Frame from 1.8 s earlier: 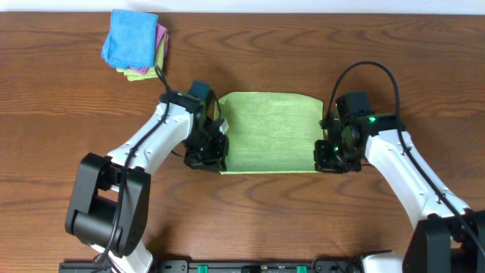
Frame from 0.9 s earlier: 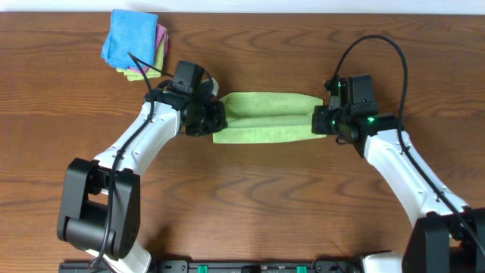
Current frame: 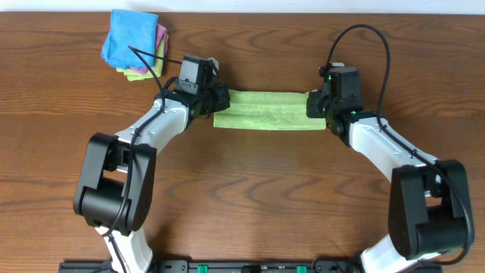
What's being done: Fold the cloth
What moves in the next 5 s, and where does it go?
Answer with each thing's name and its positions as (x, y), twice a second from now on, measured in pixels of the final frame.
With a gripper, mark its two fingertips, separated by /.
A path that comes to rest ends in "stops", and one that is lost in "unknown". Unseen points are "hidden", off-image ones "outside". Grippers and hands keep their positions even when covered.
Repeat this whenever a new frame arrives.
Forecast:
green cloth: (269, 111) (268, 111) (268, 111) (268, 111) (268, 111) (267, 109) (266, 107) (265, 104) (255, 103) (246, 105) (241, 108)
robot's left gripper: (228, 96)/(229, 96) (209, 101)/(229, 96) (210, 84)/(211, 83) (228, 94)/(229, 94) (230, 103)/(230, 103) (230, 103)/(230, 103) (230, 103)/(230, 103) (230, 103)/(231, 103) (230, 103)/(231, 103) (231, 104)/(231, 103) (215, 92)/(216, 92)
robot's right gripper: (317, 97)/(317, 97) (316, 98)/(330, 99) (318, 101)/(345, 107) (314, 107)/(338, 120) (308, 109)/(331, 123) (308, 109)/(328, 123) (300, 109)/(302, 110) (298, 93)/(298, 93) (267, 84)/(267, 84) (244, 95)/(244, 95) (241, 99)/(241, 99)

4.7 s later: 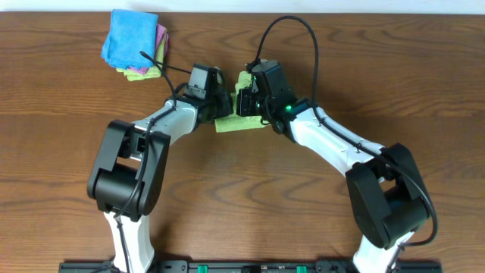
green cloth: (243, 107) (240, 108) (238, 109) (237, 109) (238, 109) (239, 108) (239, 108) (239, 108) (244, 105) (243, 90) (194, 35)
robot's left gripper: (229, 104)/(230, 104) (205, 82)/(206, 82) (194, 78)/(194, 78) (187, 78)/(189, 77) (173, 89)/(200, 77) (185, 102)/(209, 88) (207, 122)/(229, 106) (213, 129)/(233, 110) (221, 124)/(238, 104) (239, 104)/(239, 103) (189, 11)/(190, 10)
robot's right gripper: (240, 97)/(240, 97) (239, 103)/(239, 103) (229, 104)/(237, 104) (207, 101)/(226, 99) (239, 84)/(270, 85) (295, 93)/(331, 94) (329, 155)/(367, 157) (333, 173)/(372, 175) stops

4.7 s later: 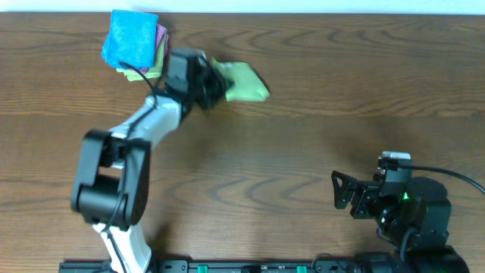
green cloth: (239, 81) (164, 4) (135, 5) (137, 16) (136, 23) (135, 25) stops
robot's left gripper: (230, 76)/(231, 76) (152, 0)/outside (128, 6)/(129, 6) (136, 23)/(137, 23) (134, 37)/(139, 27) (133, 47)/(148, 21) (134, 51)/(150, 26) (130, 56)/(149, 31) (124, 45)/(141, 25) (125, 19)/(126, 19) (131, 31)/(132, 31)

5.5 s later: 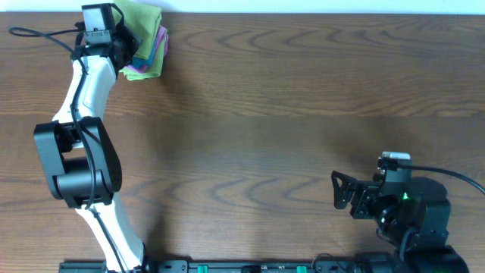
robot's left gripper: (130, 43)/(130, 42) (131, 38)/(141, 27) (112, 48)/(144, 33) (103, 85)/(141, 73) (93, 123)/(138, 117) (101, 149)/(145, 146) (114, 168)/(154, 168) (121, 180)/(159, 180) (115, 187)/(153, 183) (116, 198)/(154, 193) (117, 200)/(155, 197)

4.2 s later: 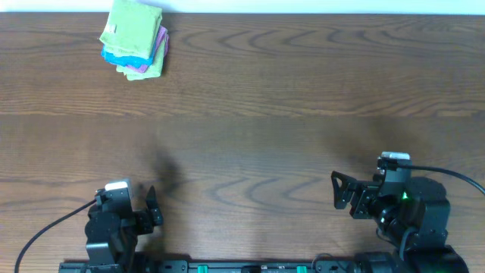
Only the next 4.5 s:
robot's left gripper: (115, 191)/(153, 187) (117, 200)/(154, 195) stops
robot's right gripper: (333, 174)/(371, 176) (333, 174)/(371, 176) (333, 174)/(371, 176) (333, 174)/(371, 176) (334, 172)/(372, 173) (330, 185)/(369, 179) (332, 189)/(371, 184) stops

